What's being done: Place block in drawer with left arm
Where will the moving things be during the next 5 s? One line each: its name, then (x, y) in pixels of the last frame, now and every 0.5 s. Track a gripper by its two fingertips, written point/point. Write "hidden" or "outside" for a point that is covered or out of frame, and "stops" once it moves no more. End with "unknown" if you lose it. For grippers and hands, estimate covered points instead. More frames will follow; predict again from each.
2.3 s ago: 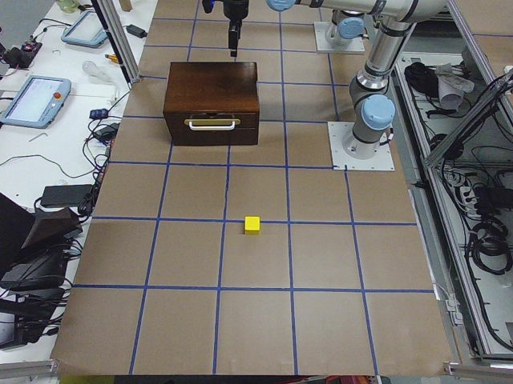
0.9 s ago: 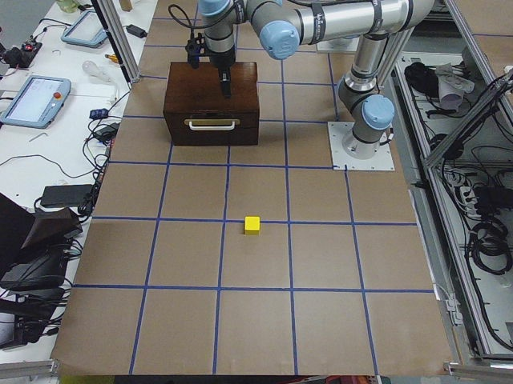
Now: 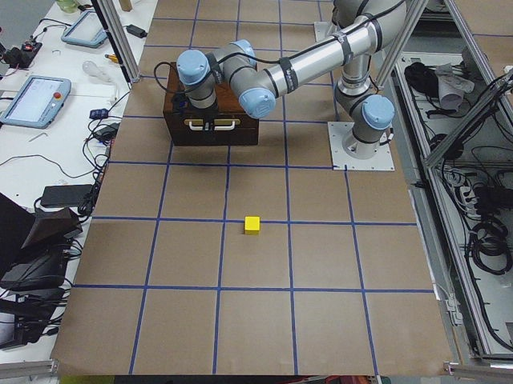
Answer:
robot's left gripper: (213, 144)/(213, 122) (215, 150)/(215, 129) (215, 151)/(215, 130) (214, 151)/(214, 130) (213, 149)/(213, 127) (213, 149)/(213, 128) (213, 151)/(213, 129) (213, 152)/(213, 131) (213, 153)/(213, 132) (212, 156)/(213, 134) (213, 162)/(213, 140)

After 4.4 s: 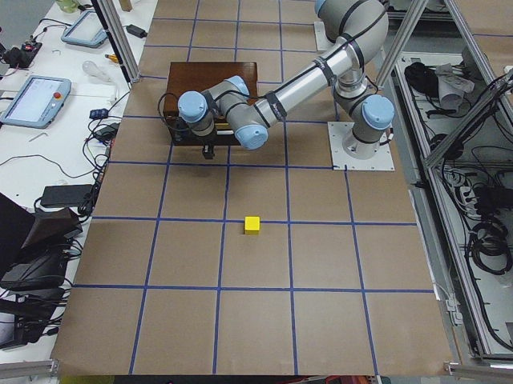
wooden drawer with white handle: (212, 125) (212, 128) (212, 133) (212, 136) stops
robot's left gripper: (212, 155)/(213, 134) (213, 161)/(213, 139) (214, 168)/(213, 146) (217, 176)/(214, 153) (218, 180)/(215, 158) (218, 181)/(215, 158) (218, 179)/(214, 156) (216, 168)/(213, 144) (227, 184)/(235, 160) (237, 213)/(254, 194) (238, 225)/(260, 213)

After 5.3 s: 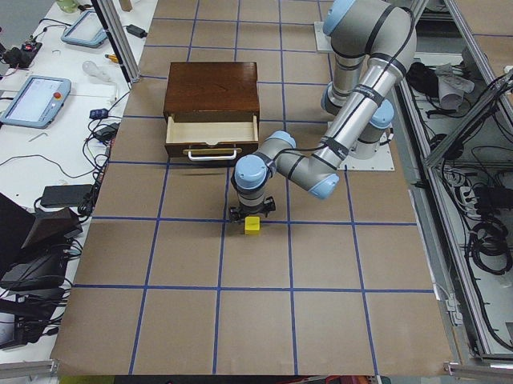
yellow block: (252, 226) (252, 226) (252, 226) (252, 226) (252, 226) (252, 226) (252, 226) (252, 226) (253, 226) (251, 223) (246, 214)
robot's left gripper: (240, 223)/(264, 216) (241, 222)/(265, 219) (242, 223)/(266, 222) (242, 226)/(266, 226) (243, 229)/(267, 228) (242, 229)/(266, 228) (243, 228)/(267, 228) (244, 230)/(265, 229) (248, 230)/(261, 230) (247, 230)/(261, 230) (242, 226)/(257, 227)

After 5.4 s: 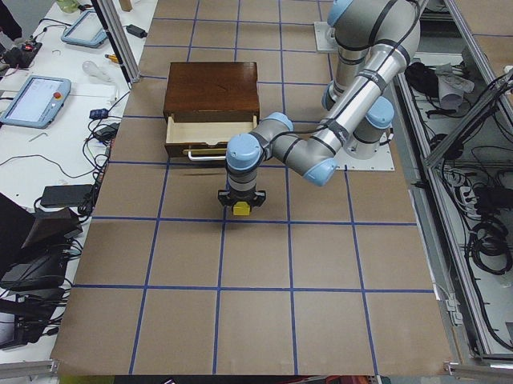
yellow block: (241, 207) (223, 169) (205, 131) (207, 128) (210, 128) (213, 131) (215, 133) stops
robot's left gripper: (232, 205)/(247, 206) (207, 159)/(223, 160) (199, 136)/(215, 136) (203, 131)/(217, 131) (206, 133)/(220, 132) (208, 137)/(222, 136) (211, 137)/(224, 136) (209, 137)/(224, 136) (204, 135)/(223, 134) (200, 118)/(219, 114) (205, 86)/(224, 77)

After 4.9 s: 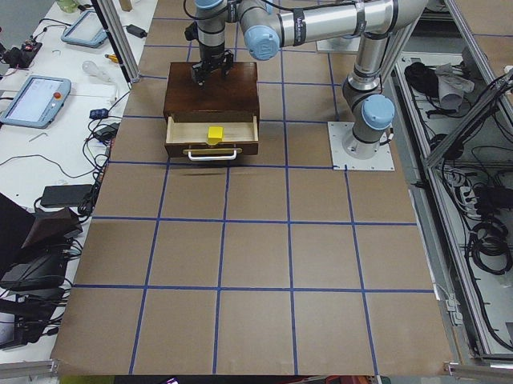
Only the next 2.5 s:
robot's left gripper: (203, 93)/(222, 86) (211, 77)/(225, 64) (222, 68)/(231, 52) (232, 66)/(234, 50) (238, 65)/(235, 49) (237, 63)/(236, 47)

